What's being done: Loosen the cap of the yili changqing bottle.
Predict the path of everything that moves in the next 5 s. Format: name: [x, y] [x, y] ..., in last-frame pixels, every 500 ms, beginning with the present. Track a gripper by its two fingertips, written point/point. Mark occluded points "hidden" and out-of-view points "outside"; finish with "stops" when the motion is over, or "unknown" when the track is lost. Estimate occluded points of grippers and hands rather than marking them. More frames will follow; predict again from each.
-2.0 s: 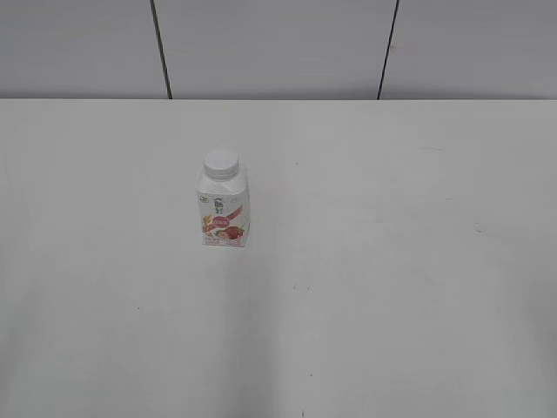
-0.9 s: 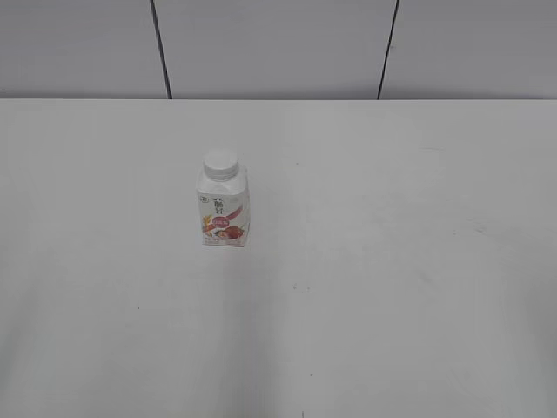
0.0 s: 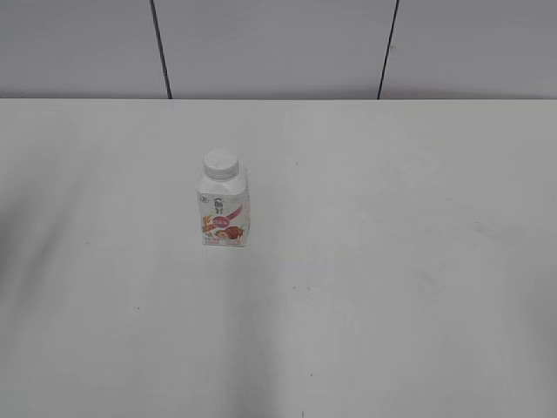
white yogurt bottle: [224, 206] [224, 206] [224, 206] [224, 206] [224, 206] [224, 206] [231, 206] [241, 206] [305, 195] [316, 195] [306, 204]
white bottle cap: [221, 164] [221, 164] [221, 164] [221, 164] [221, 164] [221, 164] [229, 163] [240, 162] [310, 152] [318, 152] [307, 163]
robot's left gripper: outside outside [110, 149]/[133, 165] [147, 182]/[167, 210] [189, 193]/[195, 222] [226, 202]/[228, 230] [231, 206]/[232, 232] [248, 212]/[250, 232] [309, 196]/[316, 218] [322, 199]/[328, 220] [311, 210]/[316, 231]

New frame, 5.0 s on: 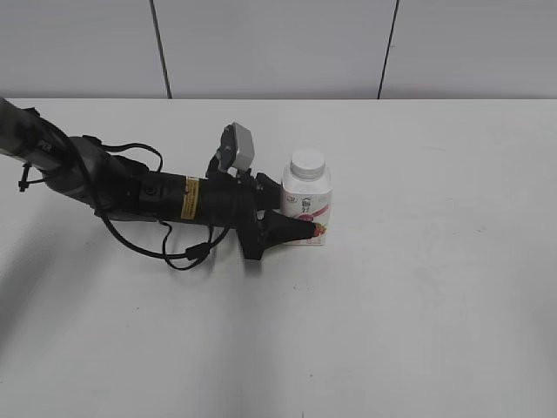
robot's right gripper: outside outside outside outside outside [555, 69]/outside [396, 79]/[439, 90] [306, 134]/[347, 140] [291, 151]/[329, 157] [290, 160]/[328, 165] [294, 166]/[327, 169]

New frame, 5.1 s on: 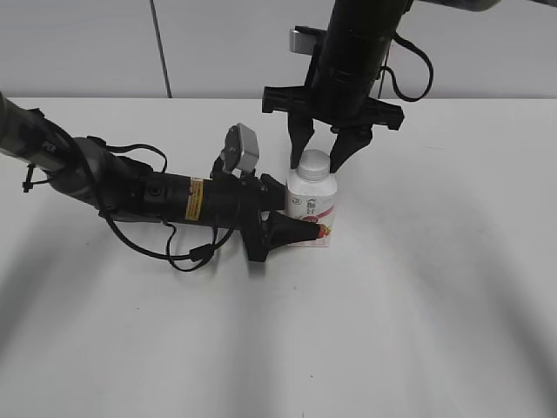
robot's right gripper: [294, 166]/[327, 169] [296, 171]/[324, 164] [302, 176]/[316, 159] [309, 179]/[309, 157] [311, 179]/[308, 156] [311, 179]/[308, 156] [310, 174]/[307, 143] [288, 129]/[313, 108] [292, 141]/[331, 135] [280, 152]/[321, 151] [284, 167]/[324, 165]

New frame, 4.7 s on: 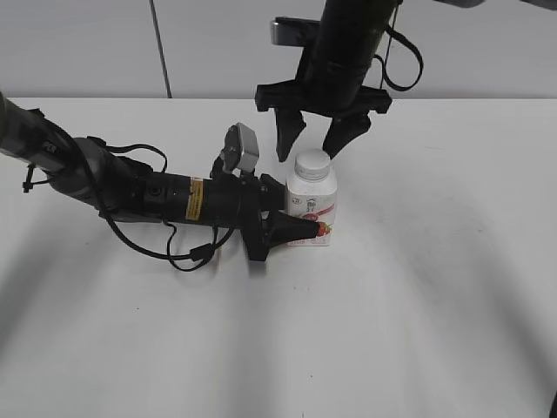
robot's right gripper: [282, 159]/[322, 158] [284, 167]/[324, 165] [291, 167]/[322, 165] [291, 168]/[321, 164] [294, 174]/[312, 159] [303, 178]/[303, 156] [313, 179]/[303, 156] [314, 179]/[304, 156] [314, 178]/[305, 154] [312, 165]/[305, 135] [293, 144]/[321, 128]

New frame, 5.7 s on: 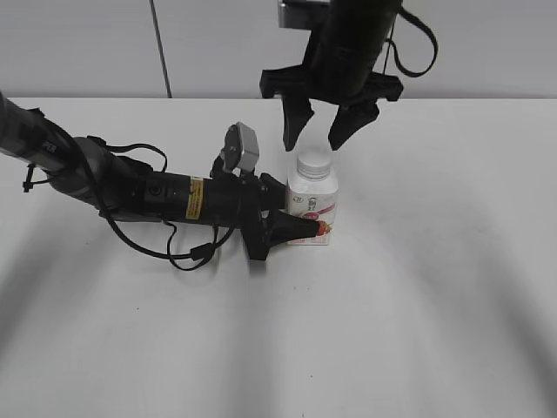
white bottle cap: [314, 160] [314, 160] [314, 160] [314, 160] [315, 160] [315, 160] [314, 160] [317, 156] [329, 135] [342, 113] [408, 126]
robot's right gripper: [288, 148]/[327, 147] [286, 157]/[325, 156] [290, 162]/[330, 162] [290, 162]/[330, 162] [291, 169]/[328, 170] [296, 171]/[326, 168] [306, 180]/[316, 160] [313, 181]/[310, 158] [321, 168]/[317, 145] [327, 134]/[333, 111] [381, 133]/[404, 121]

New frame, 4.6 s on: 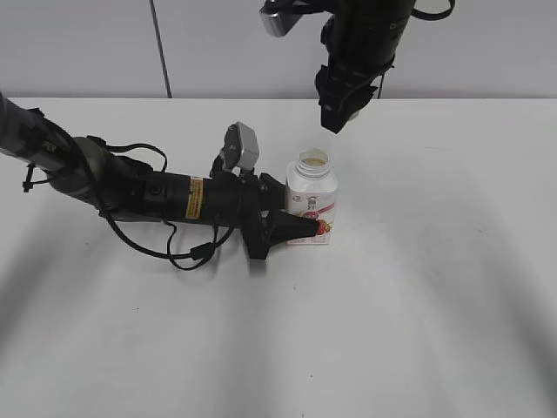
white bottle cap: [345, 109] [424, 131] [486, 164] [510, 200] [511, 207] [510, 207] [509, 212] [507, 217] [507, 222] stops
robot's left gripper: [315, 209]/[320, 229] [315, 209]/[320, 229] [315, 210]/[320, 229] [315, 210]/[321, 229] [315, 210]/[321, 229] [315, 210]/[321, 229] [315, 210]/[321, 229] [315, 210]/[321, 229] [315, 210]/[321, 229] [315, 210]/[321, 229] [317, 191]/[326, 221]
robot's right gripper: [333, 128]/[345, 107] [401, 141]/[426, 131] [463, 178]/[490, 175] [493, 213]/[521, 212] [491, 214]/[518, 213] [490, 213]/[518, 213] [490, 213]/[518, 213] [490, 214]/[518, 214] [487, 217]/[524, 217] stops

